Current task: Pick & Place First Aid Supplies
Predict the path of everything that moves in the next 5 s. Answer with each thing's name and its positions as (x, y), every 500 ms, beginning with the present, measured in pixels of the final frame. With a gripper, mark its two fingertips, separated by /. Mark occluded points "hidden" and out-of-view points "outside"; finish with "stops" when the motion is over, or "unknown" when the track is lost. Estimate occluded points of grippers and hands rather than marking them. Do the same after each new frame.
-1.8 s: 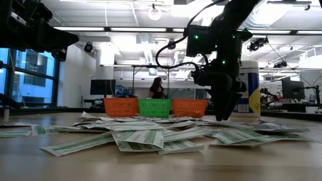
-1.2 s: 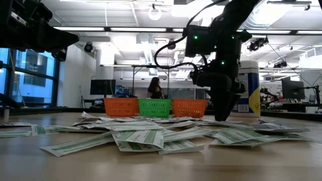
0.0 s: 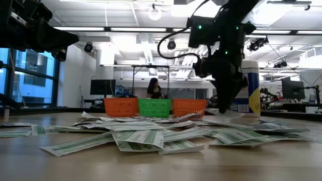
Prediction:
white paper packet: (225, 114) (203, 83) (190, 80) (189, 78) (187, 77) (186, 83) (187, 97) (188, 108) (188, 110) stops
white square sachet: (191, 116) (191, 88) (185, 81) (186, 95) (186, 110) (185, 120) stops
robot's right gripper: (222, 111)/(222, 111) (202, 83)/(203, 83) (190, 79)/(190, 79) (189, 78)/(189, 78) (197, 84)/(197, 84) (185, 79)/(185, 79) (185, 93)/(185, 93) (184, 93)/(188, 95) (184, 87)/(191, 91) (200, 92)/(209, 96) (201, 109)/(213, 111)

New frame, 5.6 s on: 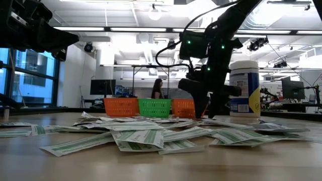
small white sachet: (206, 120) (207, 120) (209, 119) (210, 109) (177, 68) (156, 72) (155, 90) (155, 107) hidden hidden hidden
robot's right gripper: (201, 123)/(212, 122) (207, 124)/(213, 123) (211, 126)/(212, 126) (210, 109)/(210, 109) (175, 69)/(176, 69) (156, 72)/(156, 72) (153, 90)/(153, 91) (155, 95)/(158, 96) (153, 86)/(158, 89) (169, 79)/(174, 82) (200, 82)/(204, 86)

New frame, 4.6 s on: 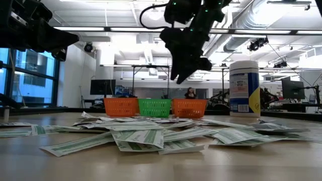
white gauze packet: (225, 124) (225, 124) (225, 124) (225, 124) (225, 124) (222, 123) (219, 123) (217, 122) (216, 123) (216, 122) (214, 118)
robot's right gripper: (173, 80)/(178, 83) (206, 86)/(211, 89) (221, 93)/(229, 96) (217, 108)/(227, 111) (218, 122)/(227, 123) (224, 129)/(226, 129) (217, 120)/(223, 121) (201, 115)/(213, 117) (197, 121)/(209, 124) (203, 123)/(209, 124) (204, 119)/(205, 119)

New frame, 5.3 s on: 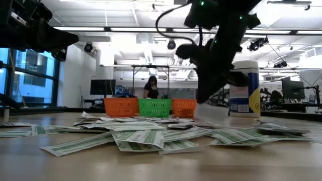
white gauze packet: (211, 114) (210, 122) (210, 122) (210, 122) (209, 123) (206, 123) (205, 118) (206, 104) (202, 99) (196, 100) (190, 102)
robot's right gripper: (199, 102)/(199, 102) (194, 78)/(194, 78) (206, 95)/(209, 97) (225, 107)/(210, 105) (220, 123)/(206, 120) (221, 132)/(209, 130) (215, 131)/(213, 131) (216, 118)/(216, 118) (197, 81)/(197, 81) (192, 95)/(192, 95) (190, 96)/(192, 95)

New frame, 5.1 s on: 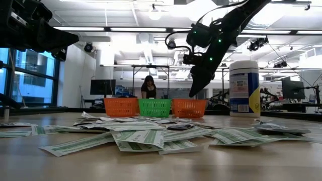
white wipe sachet: (269, 125) (269, 125) (269, 125) (269, 125) (269, 125) (269, 125) (269, 125) (269, 125) (268, 125) (259, 115) (244, 98)
robot's right gripper: (190, 97)/(192, 95) (193, 92)/(199, 93) (206, 85)/(210, 88) (231, 84)/(234, 89) (260, 89)/(269, 92) (272, 100)/(283, 102) (274, 114)/(284, 117) (270, 117)/(277, 119) (270, 124)/(276, 126) (274, 124)/(274, 124) (256, 97)/(256, 97)

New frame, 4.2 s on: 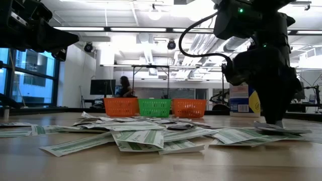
white wipe sachet: (269, 125) (253, 108) (232, 86) (198, 61) (170, 66) (154, 83) (156, 99) (155, 108) hidden hidden hidden
robot's right gripper: (272, 125)/(275, 126) (269, 117)/(270, 117) (243, 80)/(243, 81) (205, 52)/(205, 52) (173, 61)/(173, 61) (159, 81)/(159, 81) (162, 92)/(162, 92) (162, 93)/(163, 93) (158, 82)/(163, 83) (169, 62)/(171, 65) (201, 64)/(201, 69)

